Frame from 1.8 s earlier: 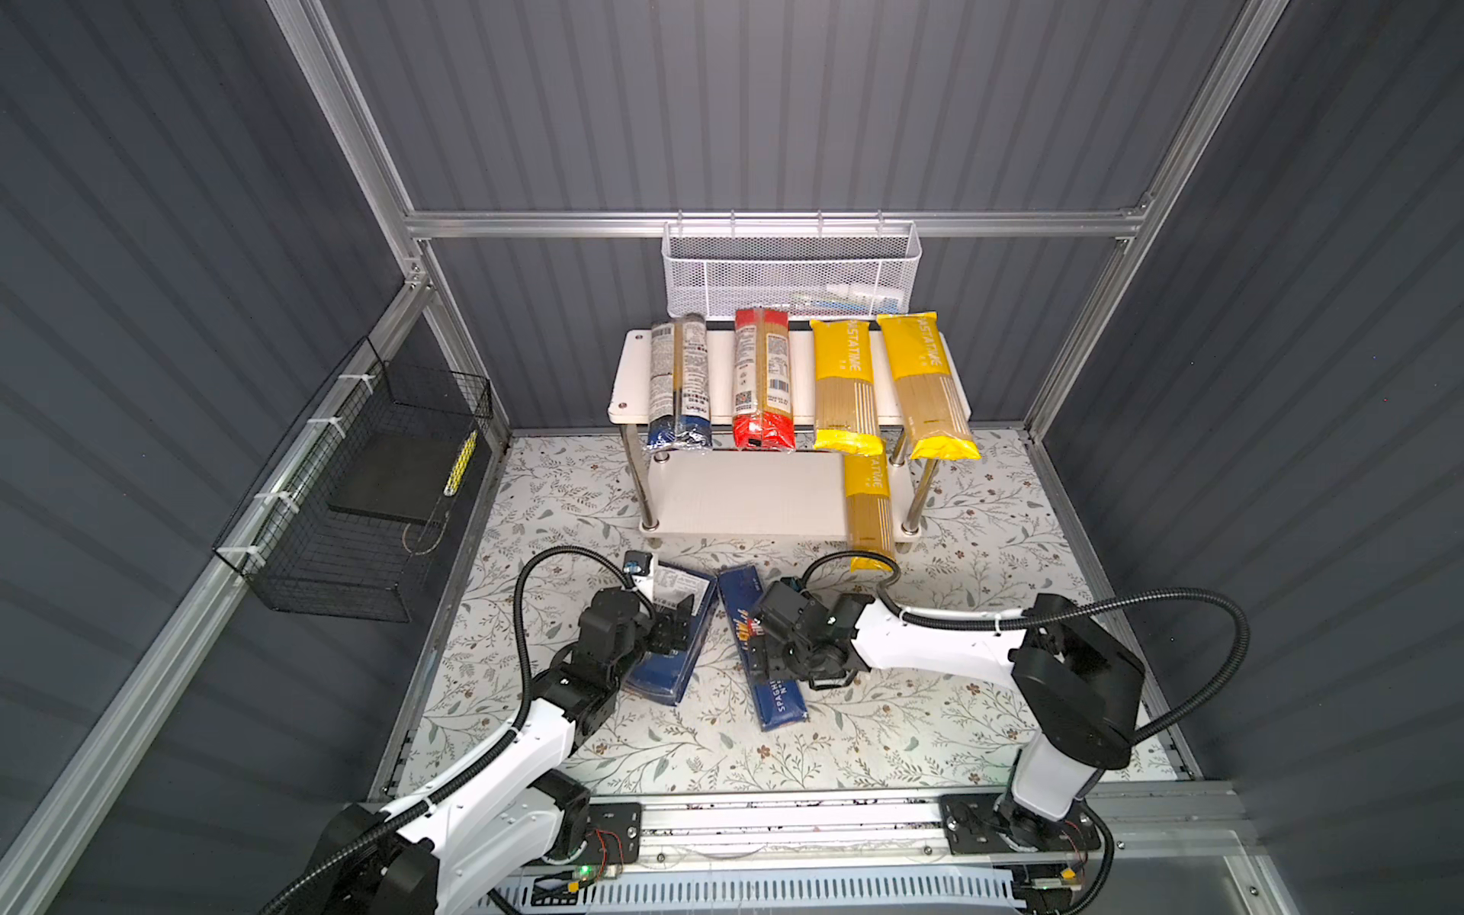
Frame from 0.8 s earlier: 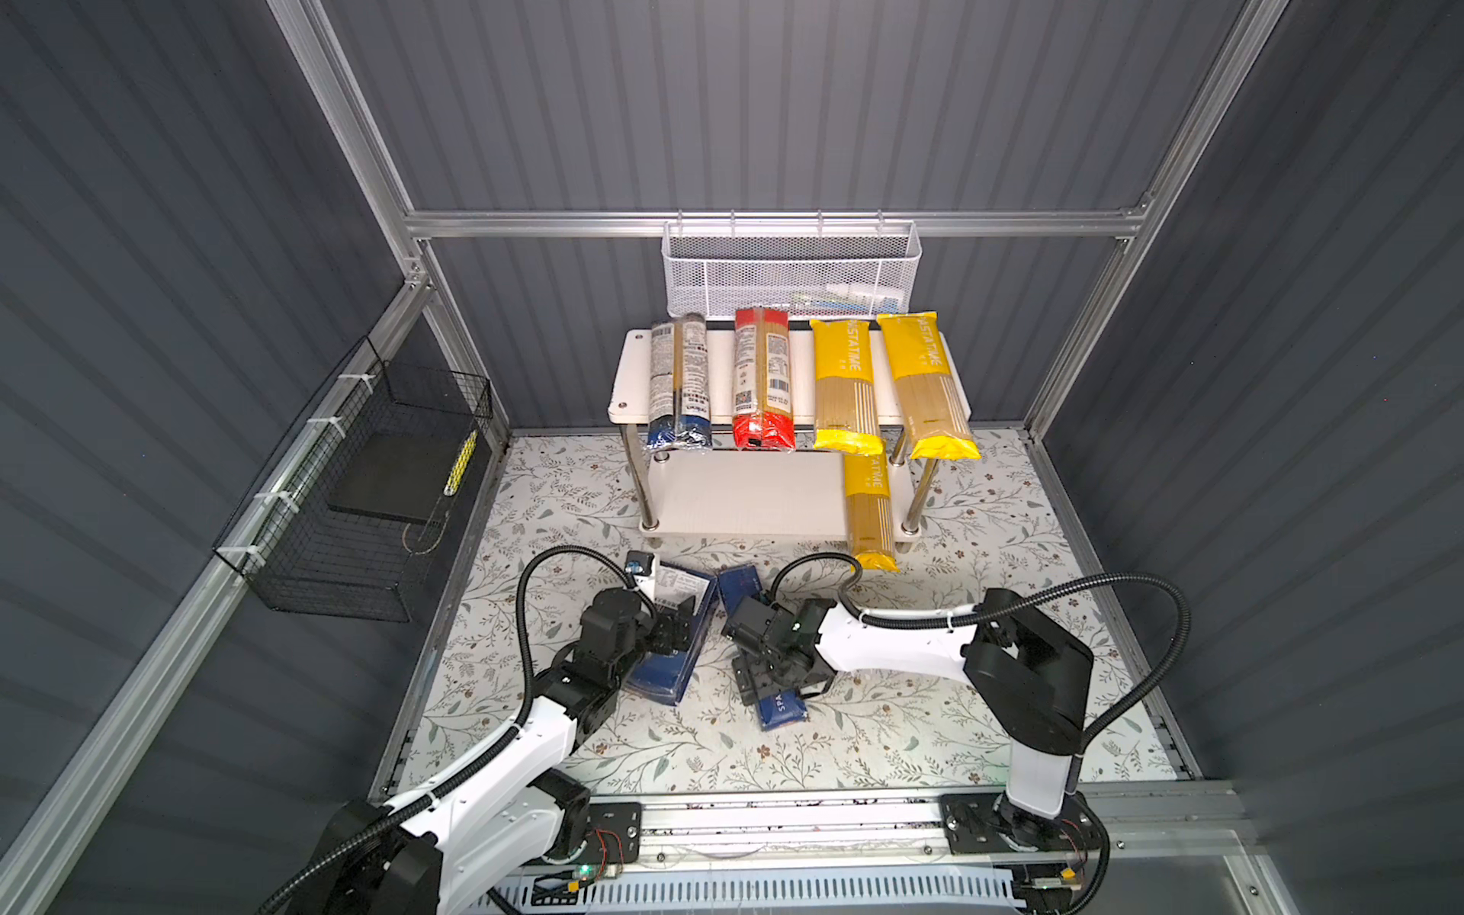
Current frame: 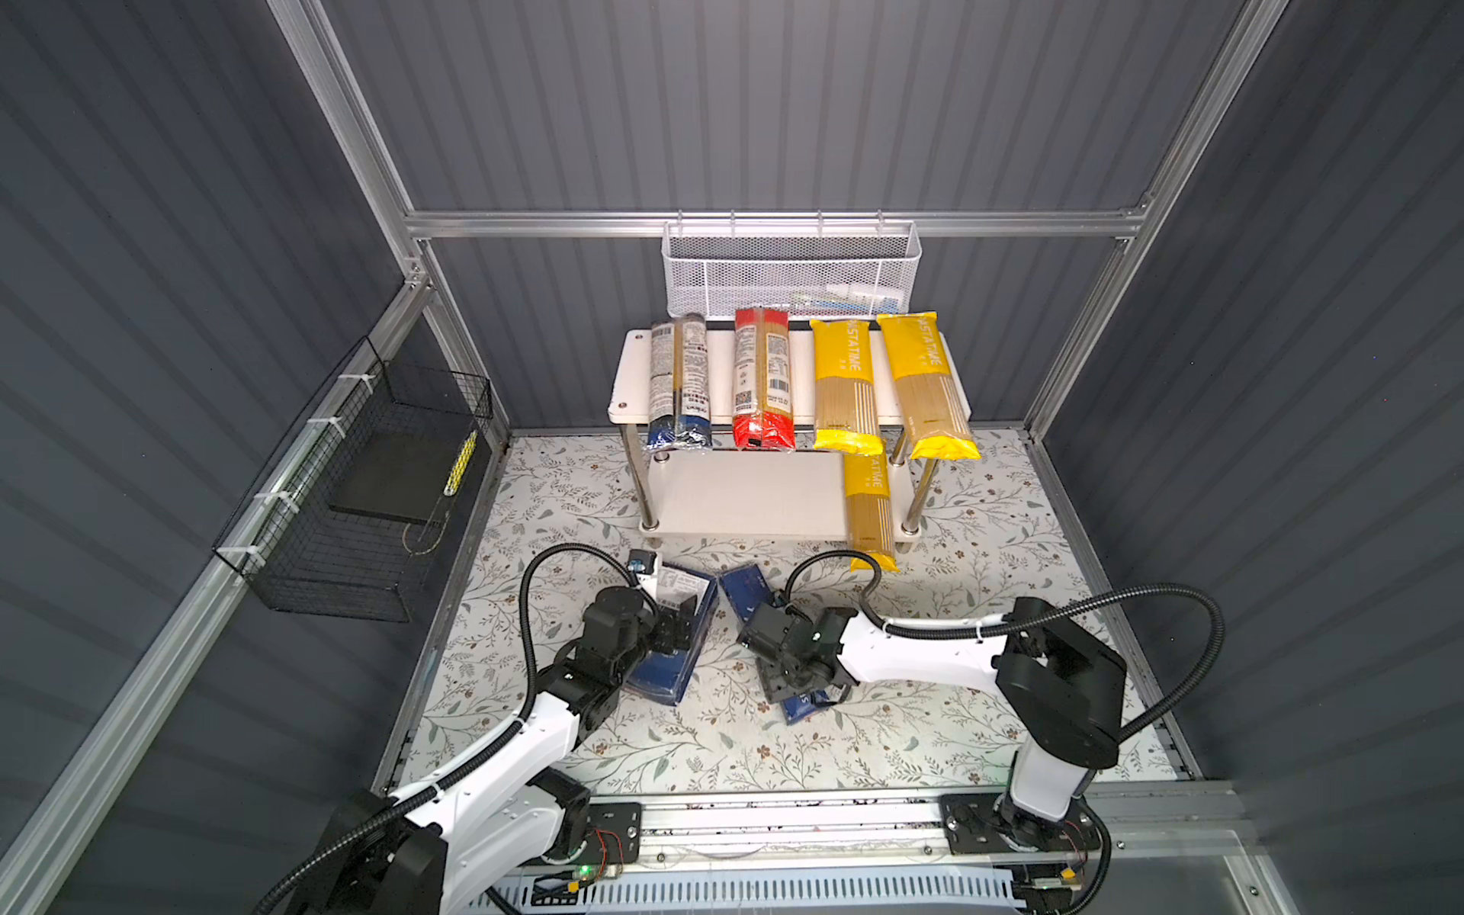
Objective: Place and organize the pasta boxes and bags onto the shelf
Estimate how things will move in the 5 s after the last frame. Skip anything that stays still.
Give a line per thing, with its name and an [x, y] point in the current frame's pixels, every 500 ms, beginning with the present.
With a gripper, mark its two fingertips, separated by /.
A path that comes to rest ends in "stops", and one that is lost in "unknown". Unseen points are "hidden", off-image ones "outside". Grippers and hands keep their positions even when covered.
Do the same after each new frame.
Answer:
narrow blue spaghetti box: [775, 643] [780, 636] [789, 620] [795, 601] [812, 584] [819, 589] [819, 604] [819, 619] stops
robot's right gripper: [770, 679]/[808, 667] [775, 666]/[803, 658] [790, 643]/[814, 638] [797, 623]/[818, 618] [824, 589]/[846, 587] [802, 548]/[844, 547] [785, 638]/[844, 629] [798, 662]/[855, 653] [798, 664]/[854, 659] [810, 661]/[848, 658] [819, 659]/[847, 656]

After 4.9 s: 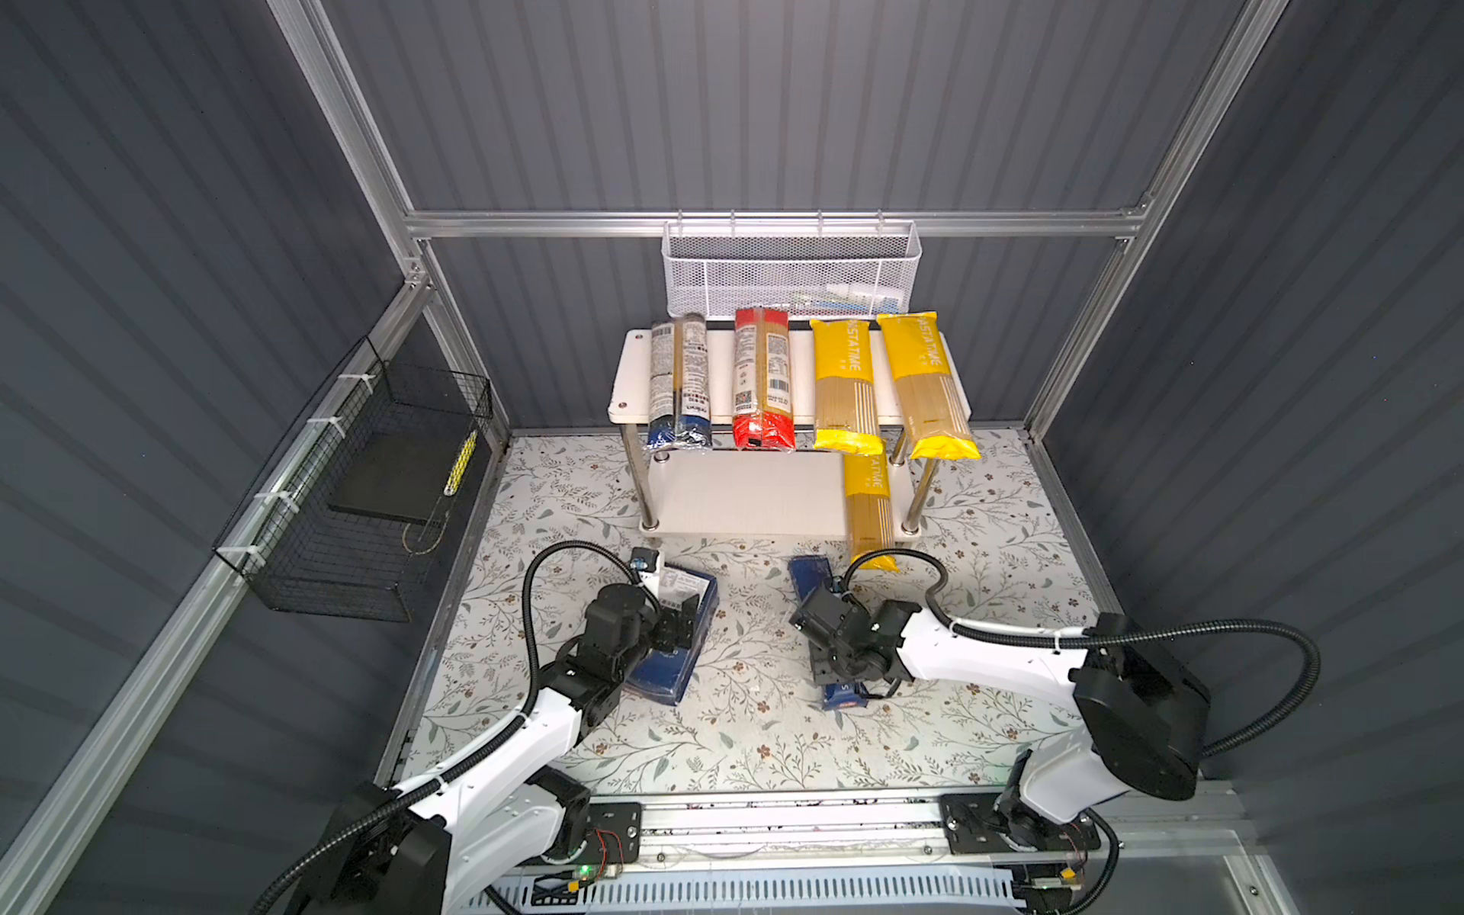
narrow blue spaghetti box: [828, 631] [828, 602] [828, 573] [826, 548] [821, 527] [817, 508] [812, 505] stops
robot's right gripper: [818, 662]/[848, 659] [820, 648]/[844, 645] [825, 621]/[848, 618] [820, 573]/[842, 573] [811, 544]/[832, 546] [804, 532]/[827, 536] [786, 500]/[825, 512] [782, 558]/[827, 560] [751, 581]/[795, 580] [755, 563]/[800, 564] [774, 590]/[825, 584]

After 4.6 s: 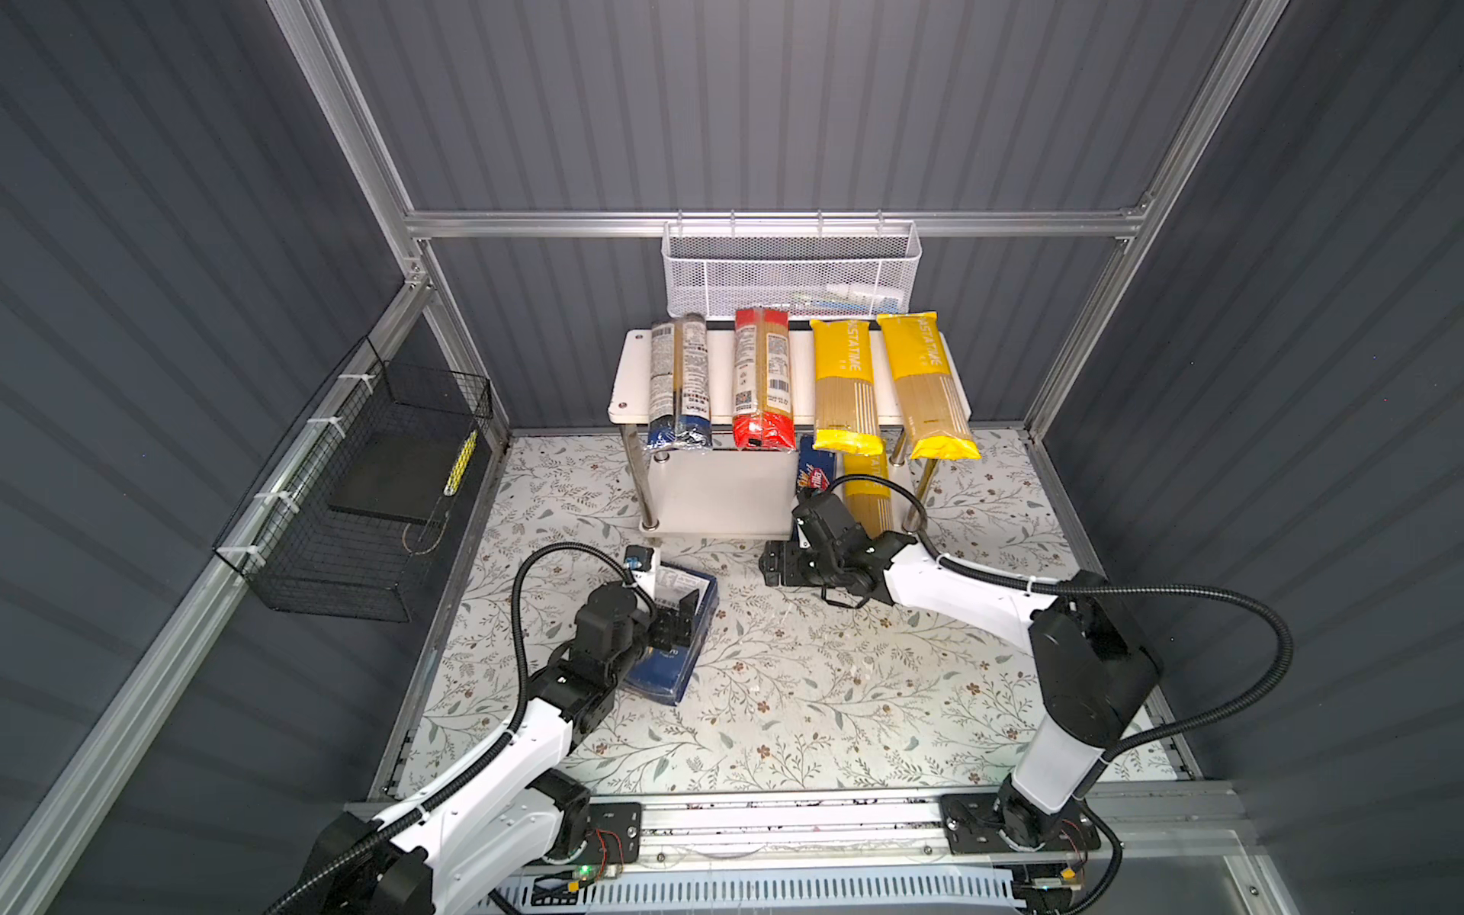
wide blue pasta box: [659, 629] [659, 629] [659, 629] [659, 629] [677, 635] [706, 643] stops
robot's left gripper: [641, 581]/[697, 594] [621, 567]/[681, 573] [589, 591]/[651, 579] [594, 602]/[648, 583] [645, 580]/[695, 572] [713, 577]/[762, 585] [643, 612]/[700, 604] [638, 664]/[694, 647] [653, 685]/[703, 667] [658, 677]/[706, 660] [664, 675]/[711, 658]
robot's right gripper: [760, 564]/[807, 565] [768, 599]/[818, 587] [773, 639]/[813, 611] [749, 625]/[787, 596] [766, 618]/[805, 595] [778, 612]/[813, 594] [764, 608]/[797, 588] [747, 615]/[780, 592] [737, 632]/[770, 605] stops

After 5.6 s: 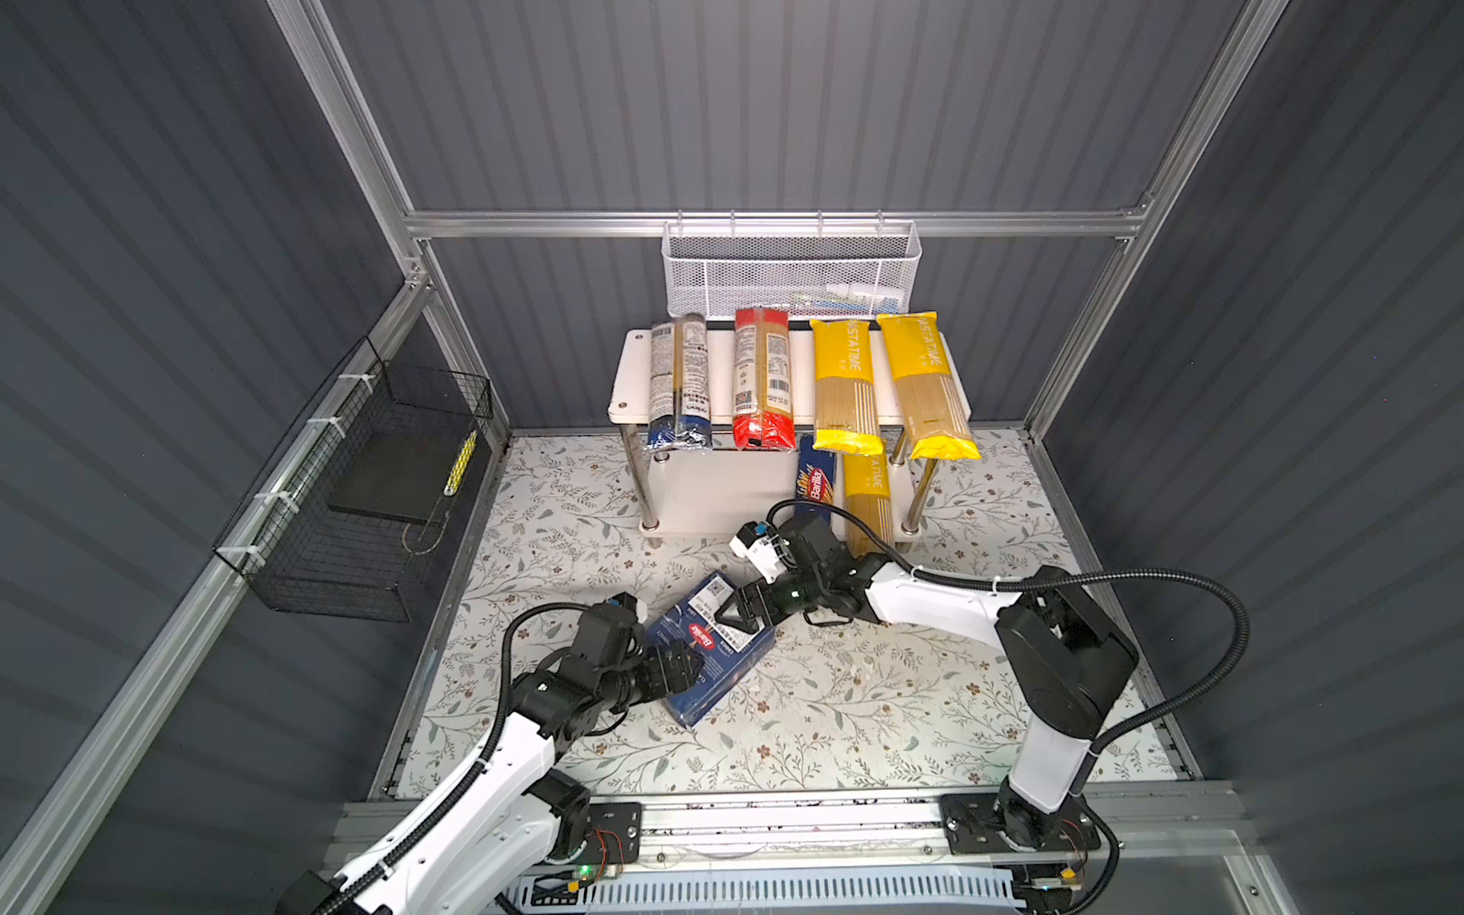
wide blue pasta box: [705, 647] [700, 638] [695, 624] [697, 603] [702, 586] [707, 565] [713, 549] [716, 544] [720, 538] [733, 525] [734, 522]
robot's left gripper: [653, 677]/[702, 661] [647, 661]/[699, 647] [647, 654]/[700, 641] [648, 614]/[703, 605] [652, 592]/[707, 586] [663, 540]/[717, 538] [675, 510]/[729, 510] [676, 506]/[730, 507] [672, 508]/[727, 508] [678, 527]/[731, 525] [679, 525]/[732, 522]
robot's right gripper: [714, 621]/[742, 606] [709, 616]/[737, 602] [702, 600]/[730, 586] [708, 587]/[738, 573] [714, 585]/[746, 571] [720, 587]/[754, 575] [723, 582]/[758, 571] [727, 573]/[762, 563] [730, 556]/[766, 545] [730, 507]/[768, 494] [728, 500]/[766, 488]

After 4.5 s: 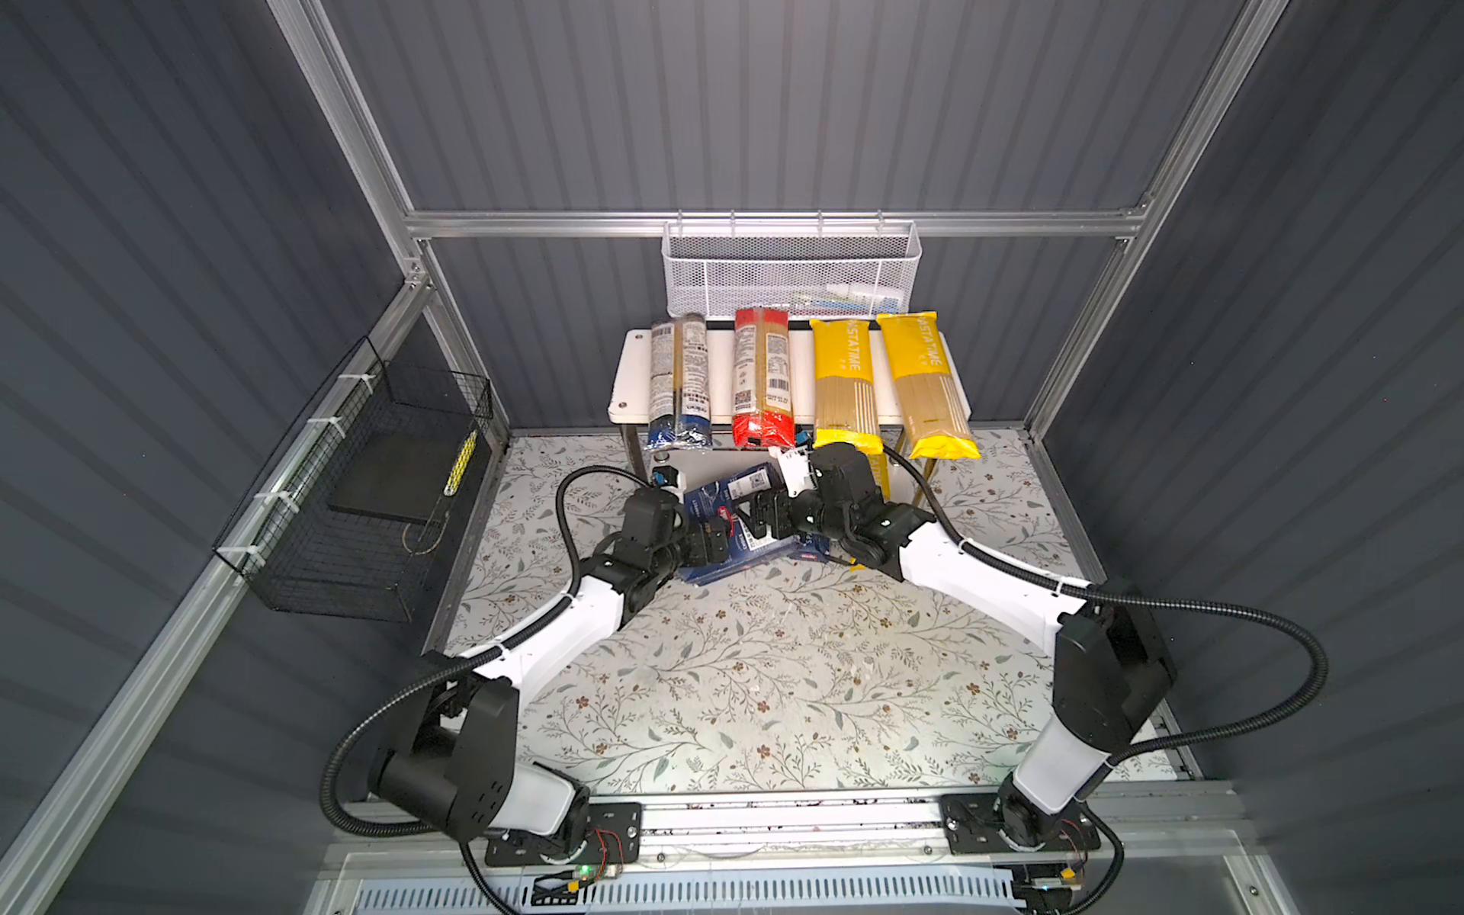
wide blue pasta box: [734, 524] [734, 522] [726, 524] [719, 528] [721, 558] [725, 583] stops
robot's left gripper: [679, 529]/[731, 526] [679, 524]/[731, 522] [676, 512]/[729, 510] [675, 479]/[729, 481] [675, 484]/[729, 486] [633, 550]/[691, 544] [645, 594]/[698, 589] [658, 598]/[709, 595] [670, 593]/[718, 590] stops
robot's right gripper: [729, 506]/[768, 493] [728, 500]/[767, 488] [732, 504]/[771, 492] [722, 517]/[762, 504] [727, 514]/[768, 502] [747, 540]/[789, 528] [762, 611]/[804, 604] [753, 610]/[794, 607] [746, 607]/[785, 605] stops

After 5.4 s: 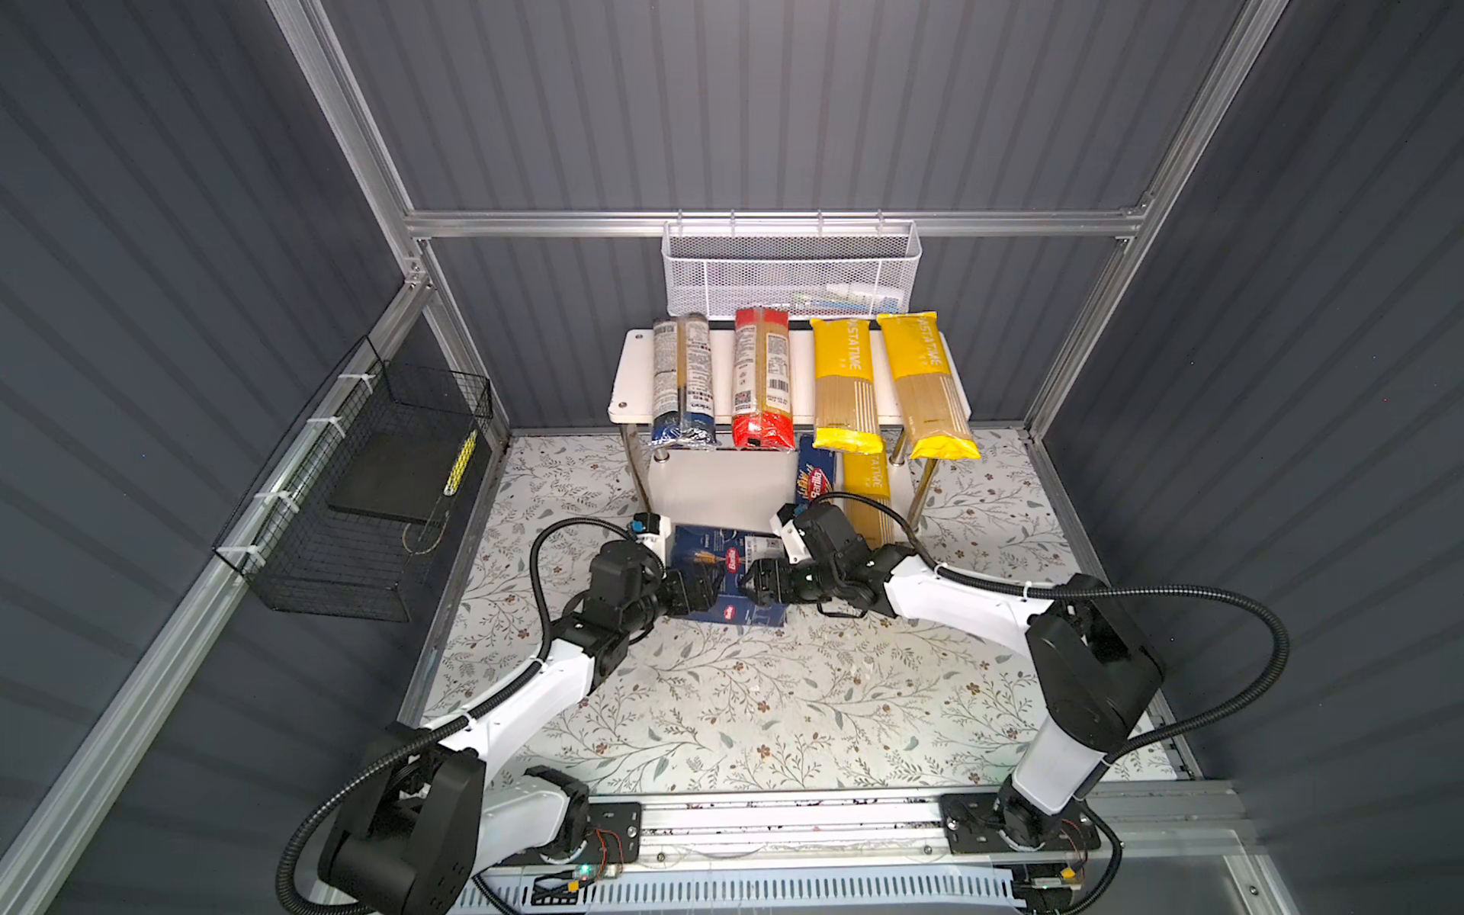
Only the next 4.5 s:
wide blue pasta box: [730, 574] [727, 565] [728, 559] [732, 550] [732, 546] [730, 524] [731, 515] stops
robot's left gripper: [680, 573]/[727, 571] [679, 565]/[726, 562] [678, 556]/[727, 555] [681, 548]/[730, 548] [681, 545]/[730, 545] [677, 527]/[728, 529] [679, 520]/[730, 526] [682, 497]/[733, 503] [674, 502]/[726, 504] [663, 508]/[717, 509]
robot's right gripper: [736, 588]/[776, 587] [733, 574]/[774, 572] [732, 562]/[773, 558] [732, 550]/[775, 545] [732, 547]/[774, 542] [728, 519]/[771, 512] [728, 519]/[771, 512] [729, 514]/[773, 510] [724, 513]/[769, 509] [744, 505]/[788, 501]

